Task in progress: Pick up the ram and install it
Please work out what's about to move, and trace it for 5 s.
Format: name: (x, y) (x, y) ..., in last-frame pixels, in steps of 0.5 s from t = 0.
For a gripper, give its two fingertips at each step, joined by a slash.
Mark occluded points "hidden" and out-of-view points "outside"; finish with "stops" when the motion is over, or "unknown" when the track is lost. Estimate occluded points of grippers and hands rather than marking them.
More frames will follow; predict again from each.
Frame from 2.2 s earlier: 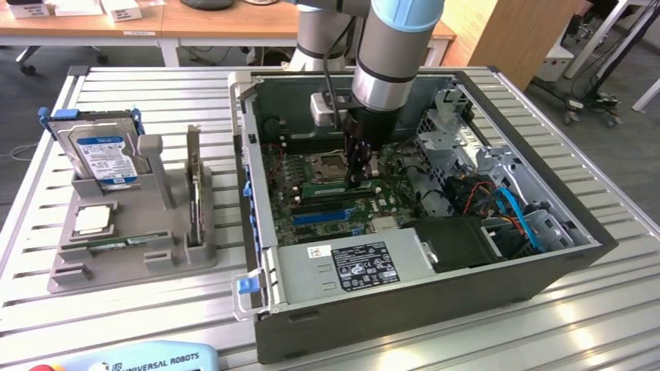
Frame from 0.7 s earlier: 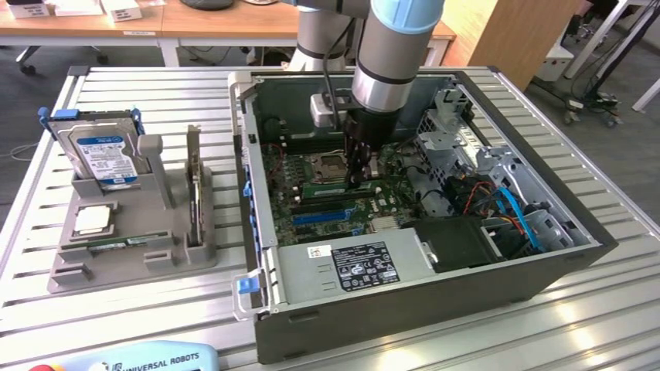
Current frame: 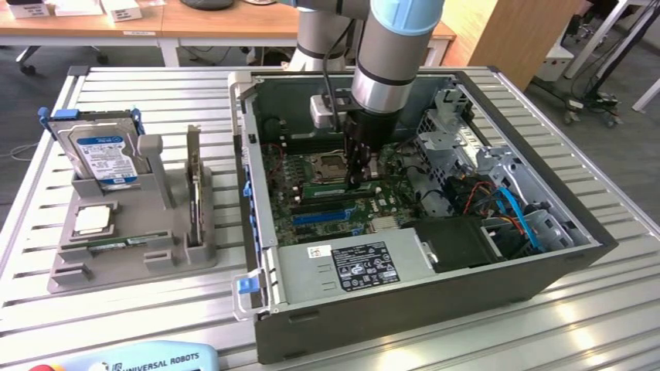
black robot gripper: (354, 189)/(353, 184) (354, 189)/(353, 185) (354, 190)/(353, 185) (354, 191)/(353, 185) (354, 189)/(353, 183) (354, 187)/(353, 181) (355, 185)/(353, 179) (355, 183)/(353, 175) (356, 180)/(354, 172) (357, 176)/(355, 168) (358, 173)/(356, 165)

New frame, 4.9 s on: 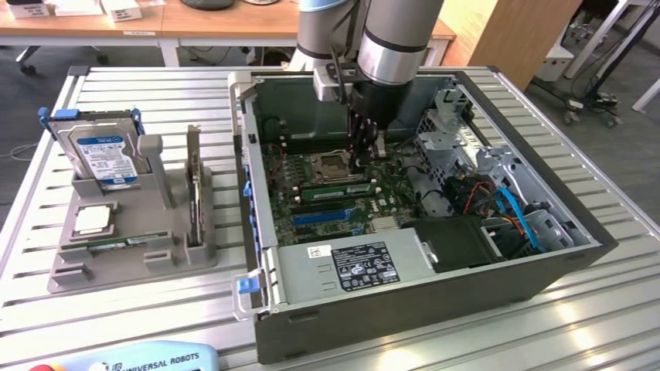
black robot gripper: (358, 173)/(356, 165) (358, 172)/(356, 166) (358, 172)/(356, 167) (358, 171)/(356, 167) (358, 171)/(357, 167) (359, 171)/(358, 167) (361, 171)/(360, 167) (364, 171)/(363, 167) (368, 171)/(367, 167) (372, 171)/(371, 167) (377, 170)/(376, 166)

